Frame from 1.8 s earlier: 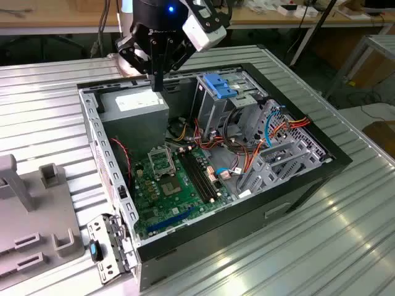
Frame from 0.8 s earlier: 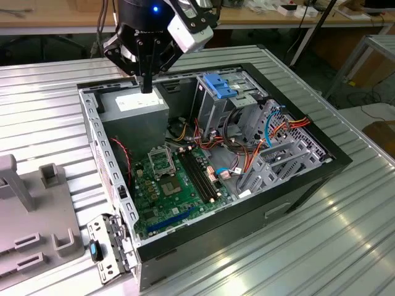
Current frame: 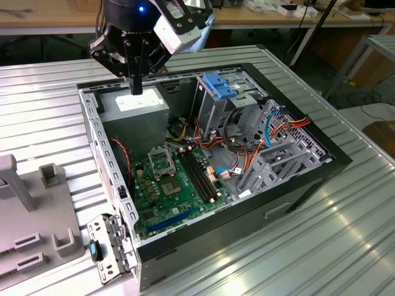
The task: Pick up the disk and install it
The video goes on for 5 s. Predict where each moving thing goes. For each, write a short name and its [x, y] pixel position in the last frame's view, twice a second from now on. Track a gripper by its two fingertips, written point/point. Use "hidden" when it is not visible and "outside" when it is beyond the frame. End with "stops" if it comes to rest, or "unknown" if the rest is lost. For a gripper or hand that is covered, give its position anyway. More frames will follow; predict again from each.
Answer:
gripper: [137, 92]/[137, 92] [134, 93]/[134, 93] [129, 93]/[129, 93] [126, 94]/[126, 94] [122, 95]/[121, 95] [118, 95]/[117, 95] [114, 96]/[113, 96] [108, 97]/[108, 97] [105, 97]/[104, 97] [98, 98]/[98, 98] [93, 99]/[92, 99]

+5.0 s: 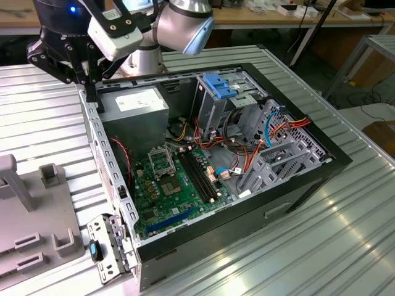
gripper: [93, 99]/[92, 99] [83, 101]/[83, 101] [76, 102]/[76, 102] [67, 103]/[67, 104] [59, 105]/[58, 105] [48, 106]/[48, 106] [30, 103]/[30, 103] [5, 106]/[5, 106] outside outside outside

